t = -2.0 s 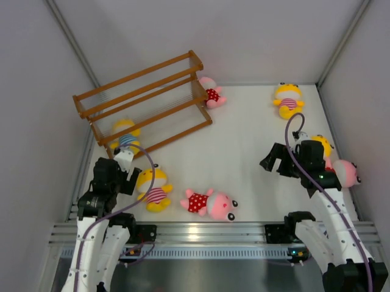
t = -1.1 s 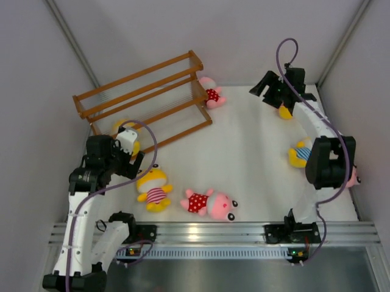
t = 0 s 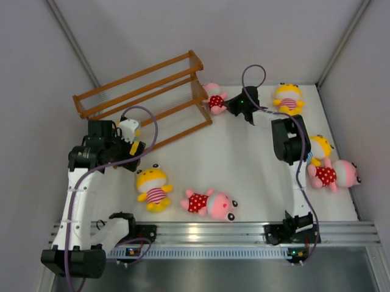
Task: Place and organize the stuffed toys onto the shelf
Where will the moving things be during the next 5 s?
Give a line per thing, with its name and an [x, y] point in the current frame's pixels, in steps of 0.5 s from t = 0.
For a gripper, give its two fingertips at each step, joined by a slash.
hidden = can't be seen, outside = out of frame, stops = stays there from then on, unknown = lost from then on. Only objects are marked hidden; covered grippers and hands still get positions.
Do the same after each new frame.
pink polka-dot plush toy: [214, 99] [218, 39] [169, 57] [169, 60] stops
pink polka-dot plush toy: [211, 205] [211, 205] [211, 205] [211, 205] [211, 205] [211, 205] [210, 206] [206, 202] [181, 175] [157, 160] [147, 146]
robot's left gripper: [119, 153]/[139, 163] [117, 151]/[138, 162] [114, 152]/[136, 163] [115, 154]/[136, 164] [115, 154]/[137, 165] [116, 153]/[138, 164] [122, 151]/[141, 163] [124, 153]/[143, 165] [136, 142]/[152, 161] [140, 145]/[154, 166] [144, 149]/[146, 150]
robot's right gripper: [223, 104]/[224, 105] [234, 37]/[235, 37] [183, 68]/[184, 68] [181, 66]/[182, 68] [180, 65]/[191, 76] [216, 88]/[234, 92] [215, 197]/[232, 190] [222, 202]/[223, 202] [199, 162]/[199, 162] [167, 145]/[166, 145] [161, 147]/[157, 120]

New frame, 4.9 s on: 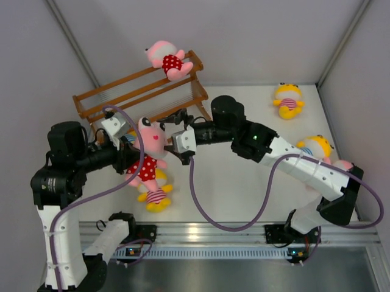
pink polka-dot plush toy: [148, 153] [138, 104] [134, 85] [133, 74] [134, 72] [135, 72] [131, 73] stops
pink polka-dot plush toy: [335, 175] [335, 175] [335, 175] [335, 175] [335, 175] [335, 175] [335, 175] [335, 175] [335, 175] [336, 175] [315, 110]
robot's left gripper: [145, 151]/[146, 152] [132, 97]/[134, 97] [127, 74]/[128, 74] [130, 71]/[131, 71] [129, 72]/[132, 71] [120, 72]/[132, 68] [106, 69]/[125, 67] [98, 77]/[119, 76] [102, 92]/[125, 97] [116, 106]/[135, 113] [135, 122]/[150, 134]
robot's right gripper: [161, 148]/[156, 123] [159, 134]/[168, 103] [172, 136]/[182, 109] [176, 141]/[186, 115] [179, 143]/[190, 117] [186, 136]/[200, 115] [199, 123]/[218, 109] [292, 122]/[312, 137] [350, 159]/[357, 181] [350, 174]/[350, 175] [341, 100]/[342, 101]

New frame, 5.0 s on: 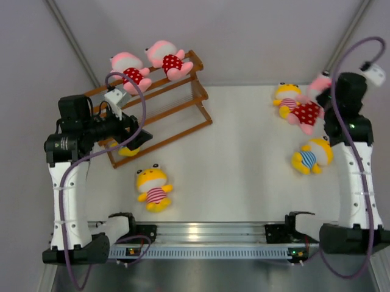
pink polka-dot plush toy: [313, 103] [204, 113] [173, 122] [153, 124] [136, 116] [119, 98] [102, 84] [96, 81] [97, 83] [97, 85] [95, 87]
robot's left gripper: [137, 123]/[152, 135] [142, 129]/[157, 147] [143, 127]/[158, 144] [144, 123]/[148, 126] [130, 110]/[131, 110] [106, 92]/[107, 92] [87, 75]/[88, 76] [89, 74]/[89, 75] [89, 82]/[90, 82] [77, 81]/[93, 82] [67, 80]/[89, 81]
robot's right gripper: [328, 92]/[329, 92] [199, 99]/[200, 99] [166, 106]/[167, 106] [154, 110]/[156, 110] [148, 109]/[167, 107] [166, 106]/[185, 105] [186, 107]/[204, 106] [196, 109]/[213, 109] [199, 109]/[216, 109] [201, 108]/[218, 108] [204, 109]/[222, 110]

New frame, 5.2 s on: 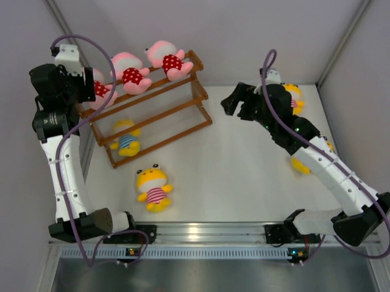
yellow plush toy with pink stripes: [288, 100] [288, 100] [288, 100] [287, 102] [258, 86] [209, 99] [182, 100] [174, 91] stops
robot's left gripper: [67, 83]/[90, 84] [82, 118]/[106, 122] [101, 160]/[124, 165] [102, 160]/[124, 165] [106, 161]/[127, 166] [107, 161]/[129, 167] [109, 161]/[130, 167] [109, 161]/[131, 168] [109, 161]/[131, 168] [109, 162]/[131, 170] [111, 172]/[132, 179]
robot's right gripper: [223, 101]/[242, 105] [298, 103]/[309, 116] [293, 110]/[301, 122] [294, 111]/[294, 111] [266, 95]/[266, 96] [215, 114]/[215, 114] [191, 101]/[191, 102] [184, 95]/[185, 96] [185, 97]/[186, 98] [189, 95]/[204, 100] [172, 199]/[175, 181]

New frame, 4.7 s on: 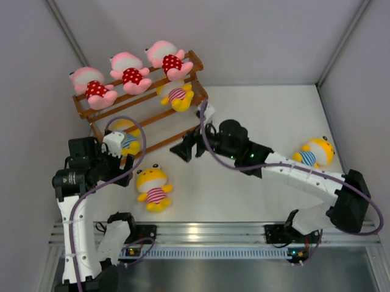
yellow plush toy with pink stripes: [154, 189] [154, 189] [153, 186] [152, 170] [148, 150] [124, 127] [123, 116] [122, 112] [121, 113] [116, 121] [115, 121]
robot's left gripper: [111, 168]/[132, 175] [110, 172]/[132, 180] [110, 172]/[131, 180] [108, 170]/[130, 178] [81, 154]/[109, 161] [80, 157]/[108, 164] [75, 159]/[103, 166] stops
robot's right gripper: [171, 147]/[183, 136] [166, 210]/[166, 191] [162, 200]/[162, 196] [168, 188]/[168, 187] [154, 151]/[154, 151] [132, 128]/[132, 127] [130, 122]/[130, 121] [130, 120]/[130, 119] [126, 125]/[126, 123] [121, 132]/[121, 131] [123, 122]/[123, 121]

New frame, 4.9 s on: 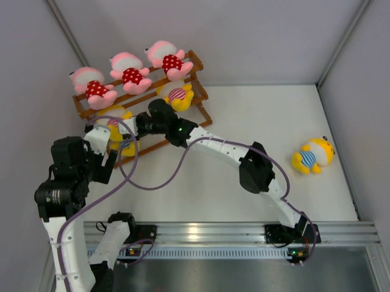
yellow plush toy with blue stripes: [313, 155] [313, 155] [313, 155] [313, 155] [313, 155] [312, 155] [306, 151] [300, 149] [282, 143] [234, 135] [193, 126]
robot's right gripper: [123, 126]/[123, 124] [127, 127]/[127, 126] [127, 130]/[126, 118] [133, 137]/[132, 117] [217, 113]/[236, 109] [306, 147]/[318, 161] [309, 158]/[313, 169] [306, 154]/[306, 155] [304, 141]/[304, 141] [239, 139]/[239, 139] [197, 122]/[198, 122]

